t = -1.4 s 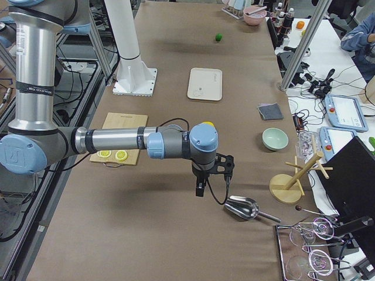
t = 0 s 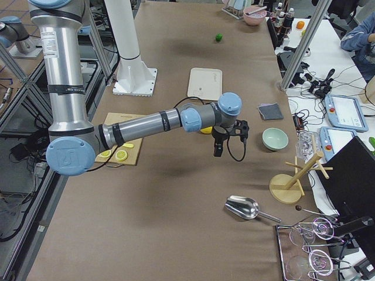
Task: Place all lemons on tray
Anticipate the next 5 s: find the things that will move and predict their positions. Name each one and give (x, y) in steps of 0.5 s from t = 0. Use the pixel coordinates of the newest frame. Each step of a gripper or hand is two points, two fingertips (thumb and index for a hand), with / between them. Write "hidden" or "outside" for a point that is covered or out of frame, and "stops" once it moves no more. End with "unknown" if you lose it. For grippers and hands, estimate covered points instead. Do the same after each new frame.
yellow lemon: (207, 128) (207, 128) (207, 128) (207, 128) (207, 128) (207, 128) (208, 123) (212, 107) (213, 99) (213, 95) (212, 92)
green lemon: (219, 37) (219, 37) (219, 37) (219, 37) (219, 37) (219, 37) (219, 37) (219, 35) (217, 43) (213, 57) (210, 67)
left gripper: (217, 156)/(217, 148) (220, 141)/(220, 133) (217, 133)/(219, 126) (212, 131)/(214, 124) (208, 133)/(210, 125) (208, 133)/(209, 126) (209, 129)/(210, 122) (213, 112)/(214, 106) (214, 104)/(214, 97) (213, 99)/(213, 93) (213, 96)/(213, 90)
right gripper: outside (223, 15)/(229, 20) (222, 20)/(228, 25) (220, 26)/(226, 32) (218, 29)/(224, 34) (216, 32)/(222, 37) (215, 34)/(221, 38) (217, 33)/(221, 36) (215, 42)/(218, 45) (212, 55)/(213, 59) (211, 63)/(211, 67)

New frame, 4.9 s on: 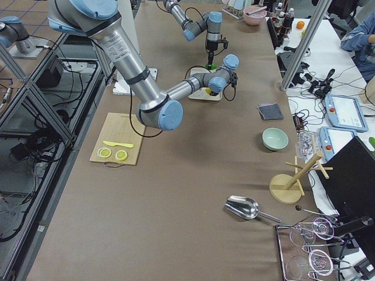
green lemon: (210, 67) hidden hidden hidden (208, 87) stops
left gripper: (212, 95)/(212, 90) (217, 99)/(216, 93) (222, 102)/(221, 96) (227, 106)/(226, 99) (226, 121)/(226, 113) (224, 140)/(224, 132) (222, 158)/(222, 149) (218, 170)/(219, 161) (215, 182)/(215, 173) (212, 190)/(213, 181) (212, 190)/(212, 181)
right gripper: (210, 66)/(210, 70) (215, 54)/(216, 58) (220, 42)/(222, 46) (225, 30)/(227, 35) outside outside outside outside outside outside outside
person's hand: outside outside outside outside (374, 44)/(373, 49) (373, 53)/(372, 57) (373, 60)/(370, 64) (373, 54)/(371, 58) (373, 48)/(371, 52) (373, 43)/(371, 48) outside

